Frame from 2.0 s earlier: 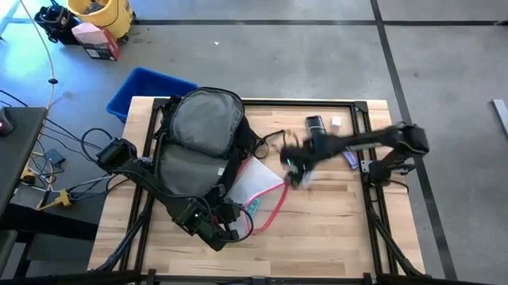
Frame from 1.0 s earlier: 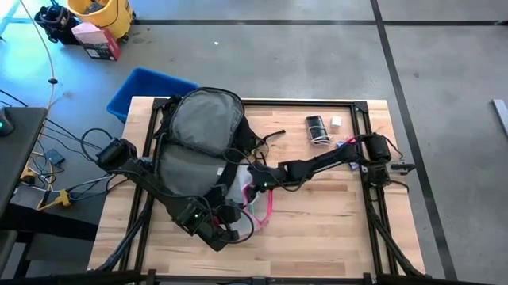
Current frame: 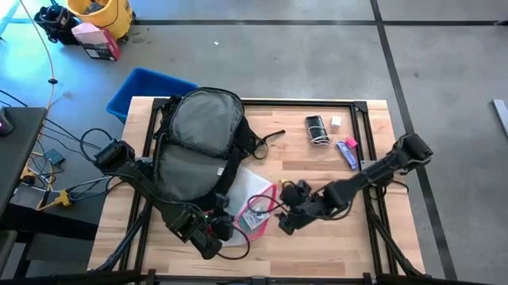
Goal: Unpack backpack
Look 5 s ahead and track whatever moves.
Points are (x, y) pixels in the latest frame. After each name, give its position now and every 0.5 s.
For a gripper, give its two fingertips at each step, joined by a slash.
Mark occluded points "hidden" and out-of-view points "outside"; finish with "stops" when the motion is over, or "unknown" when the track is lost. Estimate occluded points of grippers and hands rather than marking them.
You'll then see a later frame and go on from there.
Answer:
small white printed packet: (255, 215) (252, 216) (248, 216) (245, 215) (238, 209) stops
flat blue pack: (347, 154) (347, 154) (347, 154) (347, 154) (347, 154) (347, 154) (347, 154) (347, 154) (347, 154) (339, 161) (324, 169)
robot's right gripper: (275, 215)/(282, 200) (270, 233)/(272, 218) (244, 216)/(248, 204) (256, 220)/(260, 207) (241, 209)/(245, 197) (270, 215)/(274, 202) (325, 159)/(337, 153) (340, 158)/(351, 153) (343, 162)/(354, 158) (345, 163)/(345, 163) (324, 174)/(324, 174)

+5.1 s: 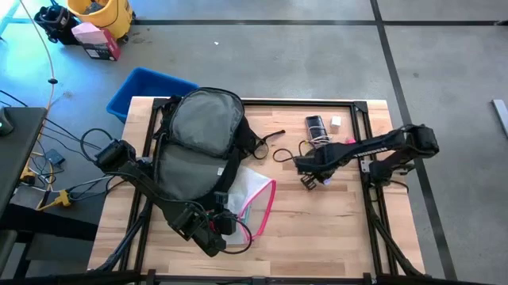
flat blue pack: (321, 171) (271, 195) hidden hidden hidden hidden hidden hidden hidden hidden hidden
small pink block: (351, 142) (351, 142) (351, 142) (351, 142) (351, 142) (351, 142) (351, 142) (351, 142) (344, 154) (310, 175) (270, 196)
robot's left gripper: (238, 216)/(238, 216) (241, 214)/(241, 214) (244, 208)/(244, 208) (244, 210)/(244, 210) (242, 211)/(242, 211) (242, 210)/(242, 210) (242, 208)/(242, 208) (244, 205)/(244, 205) stops
robot's right gripper: (320, 176)/(320, 176) (274, 206)/(274, 206) (241, 210)/(241, 210) (237, 212)/(239, 208) (257, 223)/(262, 213) (319, 176)/(329, 167) (344, 145)/(354, 138) (344, 145)/(354, 139) (344, 152)/(350, 149) (303, 177)/(307, 173) (251, 194)/(254, 190)

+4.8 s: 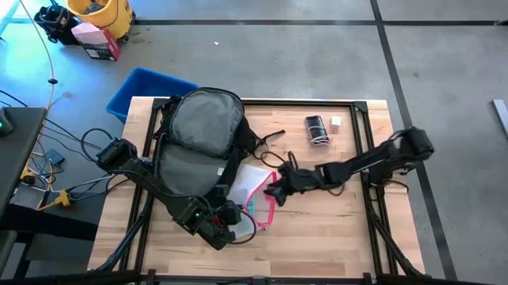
robot's right gripper: (264, 191)/(267, 187) (235, 203)/(240, 193) (257, 209)/(263, 192) (262, 229)/(265, 214) (254, 191)/(260, 180) (261, 207)/(263, 197) (256, 177)/(259, 169) (271, 194)/(274, 185) (325, 140)/(333, 136) (326, 117)/(342, 116) (329, 123)/(342, 122)

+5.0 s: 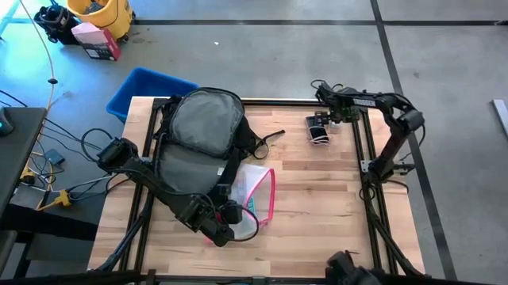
mesh pouch with pink trim: (246, 202) (246, 202) (246, 202) (245, 203) (249, 208) (258, 206) (262, 197) (259, 194) (258, 198) (256, 197) (252, 195)
flat teal pack: (249, 207) (249, 207) (249, 207) (250, 208) hidden hidden (261, 198) (255, 196) (253, 199) (251, 198) (248, 197)
robot's left gripper: (243, 206)/(243, 206) (243, 206)/(243, 206) (243, 207)/(243, 207) (241, 212)/(241, 212) (237, 218)/(237, 225) (234, 229)/(232, 238) (234, 200)/(234, 205) stops
robot's right gripper: (329, 123)/(342, 122) (330, 130)/(336, 126) (271, 198)/(274, 192) (236, 189)/(243, 179) (243, 200)/(250, 184) (261, 203)/(271, 189) (271, 202)/(282, 190) (261, 210)/(270, 195) (261, 218)/(270, 202) (259, 238)/(263, 220) (266, 209)/(269, 193)

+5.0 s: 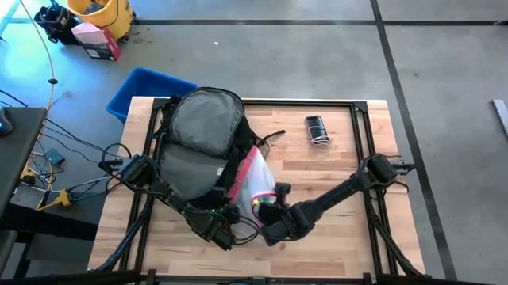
mesh pouch with pink trim: (252, 195) (254, 212) (254, 219) (255, 214) (255, 209) (256, 205) (259, 205) (260, 204) stops
small white printed packet: hidden hidden (253, 223) hidden hidden hidden hidden (259, 206) (259, 206) stops
flat blue pack: hidden (249, 236) (249, 242) (257, 240) (264, 238) (270, 237) (269, 237) (269, 237) hidden hidden hidden
flat teal pack: (248, 197) (247, 211) (245, 219) hidden hidden hidden hidden (251, 199) stops
robot's left gripper: (232, 198)/(232, 203) (231, 199)/(232, 205) (233, 198)/(233, 204) (243, 209)/(243, 217) (261, 198)/(261, 209) (258, 196)/(259, 207) (255, 195)/(256, 205) (248, 198)/(248, 208) (236, 206)/(237, 216) stops
robot's right gripper: (266, 209)/(269, 193) (261, 245)/(260, 227) (265, 261)/(261, 242) (267, 247)/(266, 228) (277, 222)/(281, 206) (280, 214)/(281, 207) (283, 218)/(283, 218) (280, 250)/(280, 249) (276, 251)/(276, 238) (275, 251)/(276, 238) (278, 245)/(278, 245)

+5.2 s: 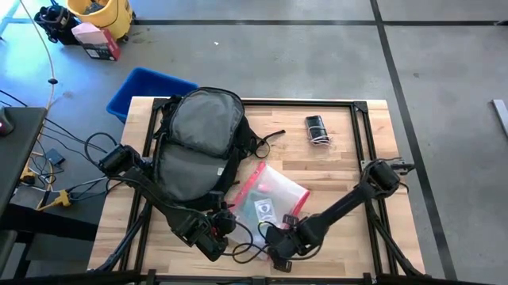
mesh pouch with pink trim: (265, 207) (264, 205) (262, 203) (260, 201) (260, 202) (259, 203) (259, 202) (259, 199) (259, 196) (258, 197) (256, 201)
small white printed packet: (264, 210) (263, 207) (261, 204) stops
small pink block: (263, 187) (262, 184) (262, 183) (262, 182) (262, 182) (263, 183) (263, 181) (264, 179) (265, 177) (266, 178) (267, 183)
flat teal pack: (254, 203) (252, 201) (251, 199) (250, 198) (250, 198) (249, 198) (249, 197) (249, 195) (249, 193) (248, 195) (247, 198)
robot's left gripper: (235, 205)/(236, 215) (235, 204)/(236, 215) (234, 205)/(235, 216) (230, 216)/(229, 226) (244, 248)/(239, 256) (255, 244)/(251, 251) (257, 240)/(257, 241) (254, 221)/(254, 221) (254, 221)/(254, 221) (250, 232)/(250, 232) (234, 232)/(234, 232)
robot's right gripper: (278, 246)/(278, 246) (267, 227)/(267, 227) (254, 210)/(255, 203) (273, 222)/(276, 209) (265, 242)/(269, 230) (264, 241)/(268, 228) (264, 242)/(268, 229) (260, 237)/(264, 226) (251, 231)/(256, 221) (257, 232)/(257, 232) (286, 217)/(286, 217)

